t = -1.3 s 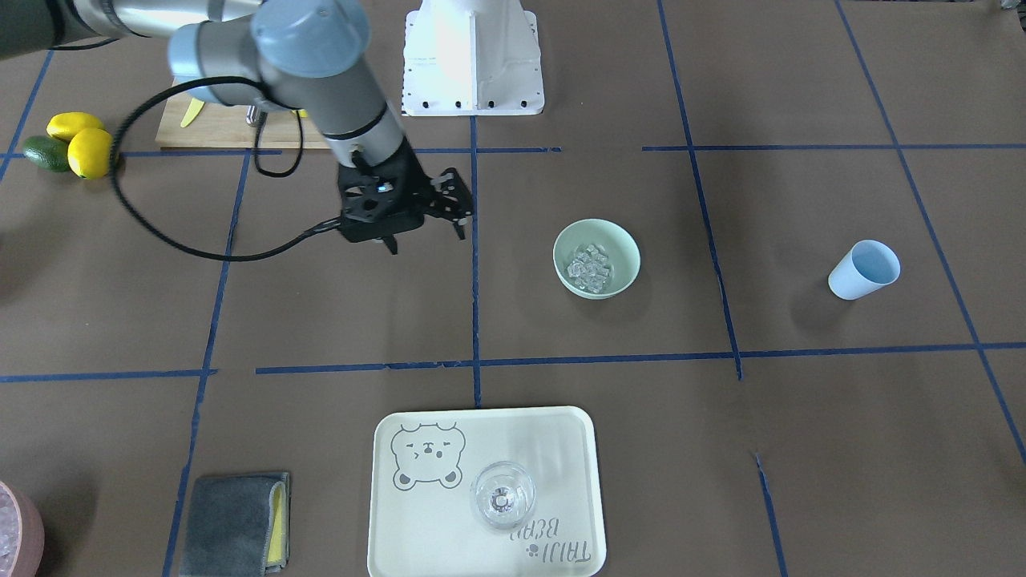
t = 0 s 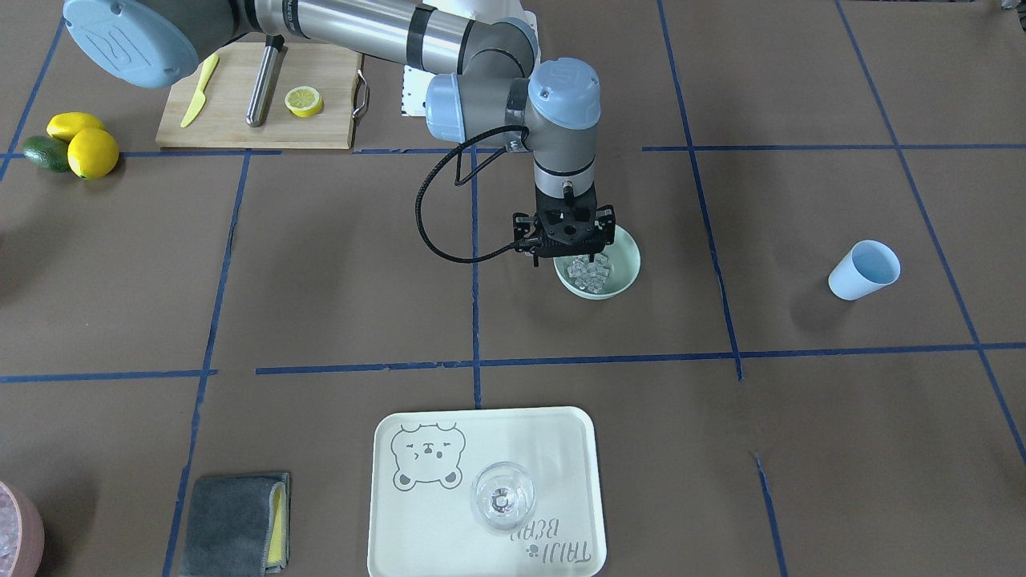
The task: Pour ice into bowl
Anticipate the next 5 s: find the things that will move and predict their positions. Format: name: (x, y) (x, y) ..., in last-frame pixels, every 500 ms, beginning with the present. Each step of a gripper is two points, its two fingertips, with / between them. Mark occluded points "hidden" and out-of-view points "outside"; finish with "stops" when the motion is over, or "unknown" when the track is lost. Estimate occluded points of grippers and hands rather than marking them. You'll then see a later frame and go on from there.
green bowl with ice: (596, 260) (578, 255) (559, 251) (431, 255) (266, 261) (164, 265) (127, 266) (99, 266) stops
robot's right gripper: (590, 260)/(540, 264) (566, 262)/(547, 264) (534, 257)/(531, 257) (390, 268)/(388, 269) (192, 283)/(189, 284) (110, 278)/(107, 279) (64, 283)/(61, 284) (31, 284)/outside outside outside outside

